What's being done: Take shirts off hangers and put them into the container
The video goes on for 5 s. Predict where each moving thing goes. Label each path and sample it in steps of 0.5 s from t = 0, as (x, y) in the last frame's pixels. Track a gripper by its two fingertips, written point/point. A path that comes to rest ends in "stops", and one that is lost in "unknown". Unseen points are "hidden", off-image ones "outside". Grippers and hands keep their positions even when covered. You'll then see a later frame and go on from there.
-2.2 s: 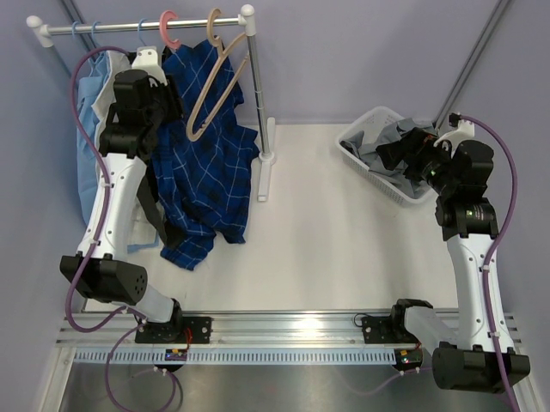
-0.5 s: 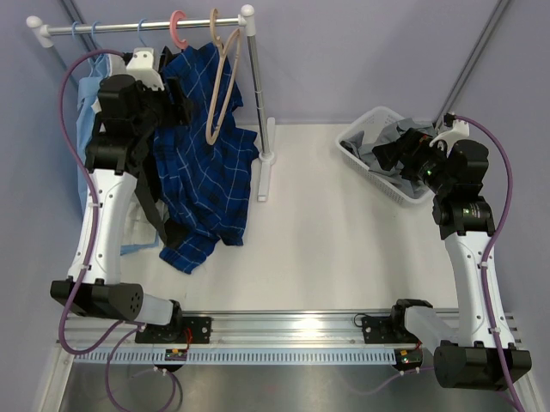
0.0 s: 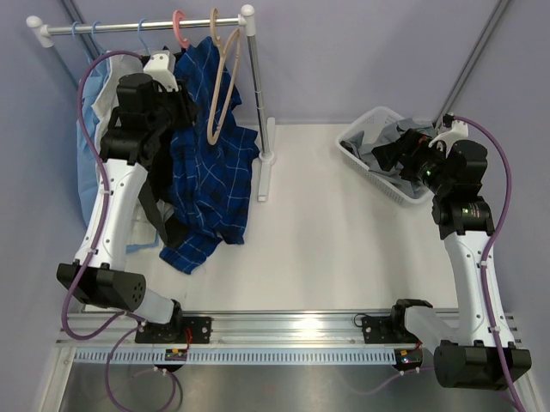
blue plaid shirt: (209, 158) (209, 153) (205, 162) (209, 193) (214, 200) (220, 206) (238, 185) (257, 169) (272, 224) stops
pink plastic hanger: (196, 77) (193, 65) (183, 92) (193, 155) (202, 168) (214, 178) (239, 145) (265, 119) (297, 185) (303, 182) (305, 180)
robot's left gripper: (190, 108)/(198, 108) (183, 99)/(185, 99) (169, 127)/(171, 127) (180, 191)/(182, 191) (187, 210)/(188, 210) (198, 224)/(199, 224) (208, 207)/(209, 207) (216, 159)/(217, 160) (255, 210)/(256, 211) (263, 203)/(264, 203) (267, 204)/(268, 205)
robot's right gripper: (374, 149)/(399, 156) (374, 150)/(399, 157) (373, 150)/(397, 157) (372, 150)/(396, 157) (369, 150)/(393, 157) (368, 150)/(392, 156) (345, 159)/(369, 157) (347, 159)/(371, 156) (330, 162)/(354, 152) (289, 167)/(312, 151) (279, 149)/(301, 134)

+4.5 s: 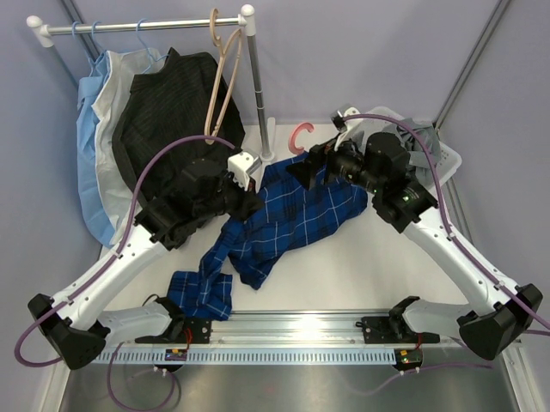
pink plastic hanger: (303, 182) (305, 180) (305, 179) (305, 179) (310, 180) (312, 180) (313, 180) (312, 178) (309, 171) (307, 167) (308, 162)
robot's left gripper: (263, 203)/(264, 203) (267, 204)/(268, 205) (269, 203)/(270, 204) (269, 203)/(269, 204) (259, 184)/(277, 199) (277, 154)/(295, 166) (283, 164)/(296, 172) (290, 172)/(290, 172) (248, 172)/(248, 172) (227, 196)/(227, 196) (245, 209)/(245, 209)
robot's right gripper: (288, 166)/(310, 150) (278, 149)/(300, 134) (281, 145)/(294, 136) (286, 141)/(292, 137) (297, 142)/(304, 138) (298, 143)/(304, 138) (299, 143)/(305, 139) (300, 143)/(306, 138) (310, 132)/(318, 129) (313, 127)/(321, 125) (320, 121)/(328, 120)

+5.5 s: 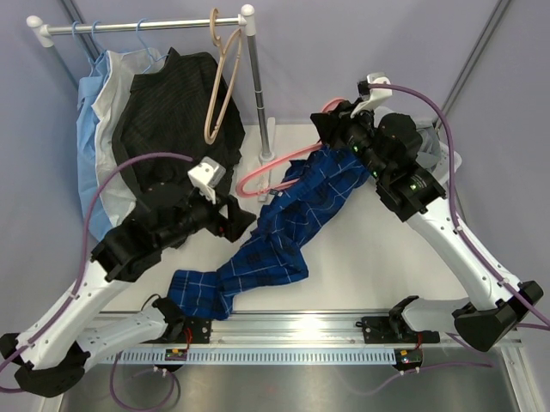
pink plastic hanger: (309, 157) (299, 167) (295, 167) (291, 169) (287, 172) (291, 163) (292, 159) (291, 158) (292, 159) (288, 163) (272, 160)
robot's left gripper: (232, 199)/(255, 215) (236, 168)/(262, 184) (261, 183)/(271, 189) (272, 190)/(272, 190) (264, 192)/(264, 192) (270, 181)/(270, 182) (272, 180)/(272, 180) (272, 179)/(273, 179) (273, 179)/(274, 179) (270, 182)/(271, 183) (253, 179)/(254, 179)
robot's right gripper: (313, 115)/(321, 113) (294, 133)/(300, 130) (289, 135)/(295, 131) (288, 135)/(294, 131) (298, 162)/(317, 144) (269, 214)/(280, 198) (267, 212)/(276, 199) (275, 198)/(275, 198) (280, 188)/(280, 188) (292, 174)/(292, 174) (321, 179)/(321, 179)

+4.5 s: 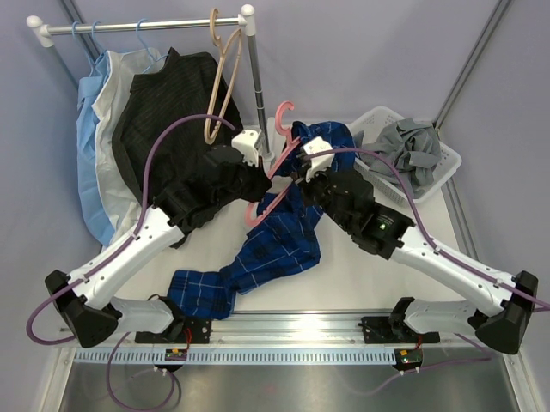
blue plaid shirt: (284, 221) (278, 226) (275, 229) (275, 232) (279, 232) stops
pink plastic hanger: (288, 163) (271, 161) (256, 169) (257, 174) (251, 183) (232, 185) (216, 144) (216, 103) (225, 86) (232, 76) (234, 77)
robot's left gripper: (269, 182)/(270, 182) (251, 180)/(252, 180) (238, 193)/(239, 194) (240, 197)/(240, 197) (230, 207)/(230, 207) (197, 225)/(197, 225) (204, 168)/(204, 169) (202, 107)/(202, 107) (212, 99)/(213, 99) (225, 98)/(226, 98) (218, 102)/(236, 104)
robot's right gripper: (293, 173)/(293, 173) (319, 181)/(319, 181) (274, 164)/(298, 152) (269, 158)/(284, 149) (316, 138)/(316, 138) (326, 156)/(326, 156) (308, 201)/(308, 201) stops

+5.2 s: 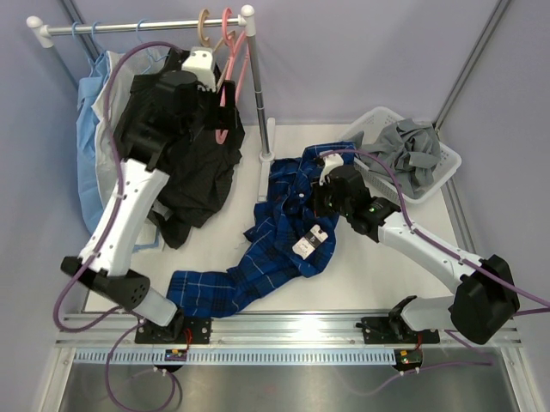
blue plaid shirt: (281, 235) (282, 235) (285, 233) (289, 230) (371, 127) (409, 90) (414, 91) (421, 89) (420, 126) (409, 150) (407, 154)
robot's left gripper: (199, 105)/(233, 108) (163, 150)/(200, 154) (162, 172)/(198, 176) (162, 172)/(198, 176) (161, 172)/(198, 175) (165, 173)/(201, 177) (169, 174)/(204, 179) (172, 176)/(206, 181) stops
robot's right gripper: (308, 202)/(308, 202) (292, 221)/(318, 215) (280, 237)/(305, 229) (311, 219)/(311, 219) (389, 53)/(390, 53) (442, 1)/(442, 2) outside outside (452, 81)/(452, 81) (418, 122)/(418, 122) (400, 155)/(400, 155)

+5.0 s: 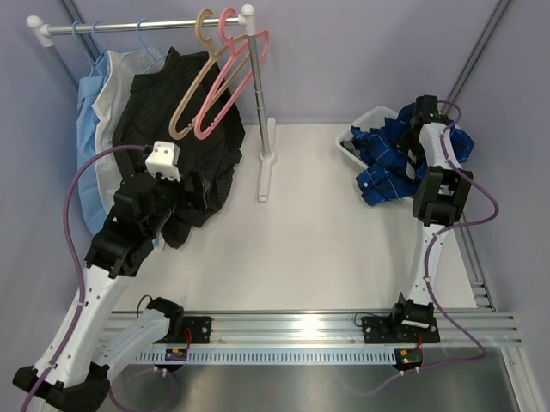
robot's right gripper: (399, 155)/(401, 156) (410, 119)/(429, 128) (364, 179)/(391, 188) (369, 185)/(389, 196) (381, 188)/(381, 188) (388, 142)/(388, 142) (395, 151)/(395, 151) (384, 151)/(392, 156) (429, 108)/(452, 124) (448, 144)/(466, 161) (442, 144)/(442, 144)

